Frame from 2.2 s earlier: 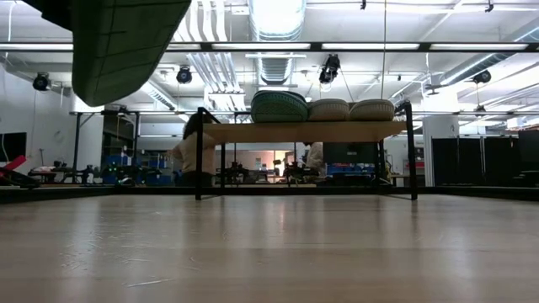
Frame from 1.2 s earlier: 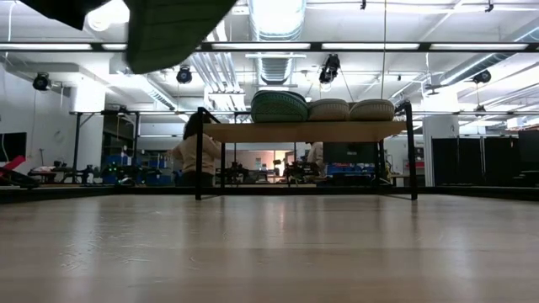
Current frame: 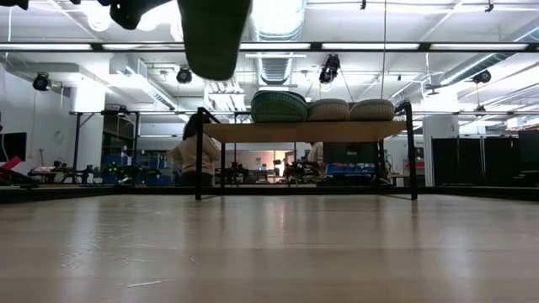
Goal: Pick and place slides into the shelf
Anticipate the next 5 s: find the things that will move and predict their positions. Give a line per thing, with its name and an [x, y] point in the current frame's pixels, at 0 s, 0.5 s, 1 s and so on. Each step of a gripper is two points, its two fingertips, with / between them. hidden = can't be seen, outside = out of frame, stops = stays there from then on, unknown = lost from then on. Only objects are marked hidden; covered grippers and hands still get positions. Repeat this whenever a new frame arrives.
green slide sandal: [215, 24] [220, 37] [225, 49] [227, 61] [226, 70] [225, 79] [224, 82] [224, 86] [222, 89] [222, 93] [222, 93]
robot's left gripper: outside [174, 3]/outside [169, 11]/outside [167, 15]/outside [167, 17]/outside [167, 18]/outside [168, 19]/outside [170, 22]/[159, 2] [171, 25]/[162, 6] stops
robot's right gripper: outside outside [218, 7]/[220, 6] [224, 35]/[225, 34] [222, 45]/[223, 43] [224, 63]/[225, 62] [226, 73]/[226, 72] [226, 77]/[232, 71] [226, 77]/[234, 74] stops

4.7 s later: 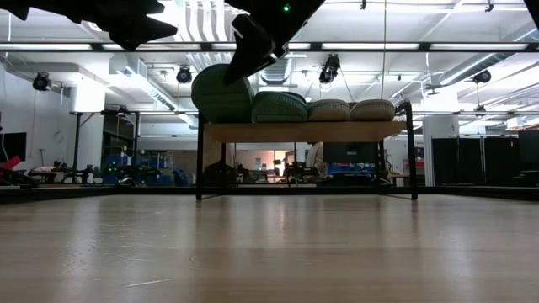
robot's left gripper: [172, 26]/[162, 7] [172, 27]/[162, 8] [173, 27]/[163, 8] [173, 27]/[163, 8] [173, 27]/[163, 8] [174, 24]/[166, 6] [175, 19]/outside [175, 16]/outside [178, 17]/[174, 2] [181, 22]/[178, 9] [184, 31]/[183, 20]
robot's right gripper: [227, 81]/[234, 80] [226, 73]/[232, 72] [226, 66]/[232, 67] [228, 67]/[233, 69] [230, 69]/[234, 71] [222, 29]/[227, 34] outside outside [349, 37]/[349, 38] [385, 49]/[385, 49] [414, 65]/[414, 65]

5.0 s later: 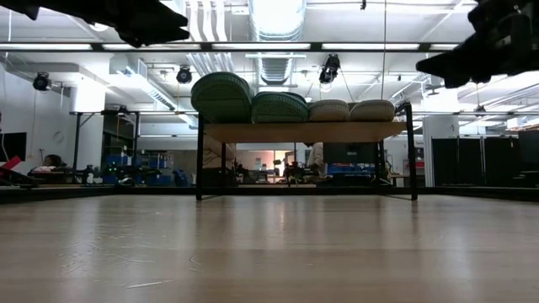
robot's left gripper: [184, 31]/[183, 20] [189, 33]/[186, 24] [161, 8]/[161, 7] [131, 53]/[131, 53] [120, 72]/[120, 72] stops
robot's right gripper: [414, 65]/[414, 65] [419, 76]/[419, 76] [419, 76]/[419, 76] [419, 77]/[419, 77] [421, 76]/[421, 76] [429, 70]/[428, 70] stops

